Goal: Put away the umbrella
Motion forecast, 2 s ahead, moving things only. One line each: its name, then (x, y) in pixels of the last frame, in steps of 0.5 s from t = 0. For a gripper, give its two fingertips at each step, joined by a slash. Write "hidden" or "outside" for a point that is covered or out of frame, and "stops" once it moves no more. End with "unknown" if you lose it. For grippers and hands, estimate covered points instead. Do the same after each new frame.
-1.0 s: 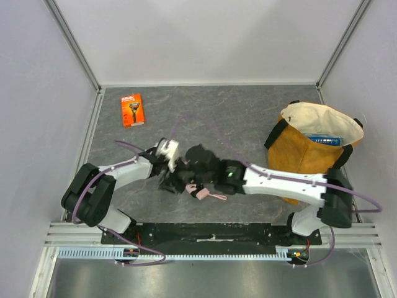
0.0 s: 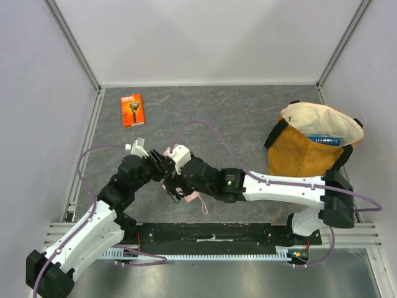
pink and black folded umbrella: (180, 176) (178, 175) (180, 169) (194, 148) (208, 127)
robot's left gripper: (176, 165)/(180, 162) (174, 168)/(178, 164) (173, 169)/(177, 164) (151, 154)/(160, 145) (147, 156)/(160, 150)
robot's right gripper: (167, 190)/(182, 173) (169, 181)/(182, 169) (173, 177)/(179, 171) (201, 160)/(208, 156) (207, 123)/(214, 121)

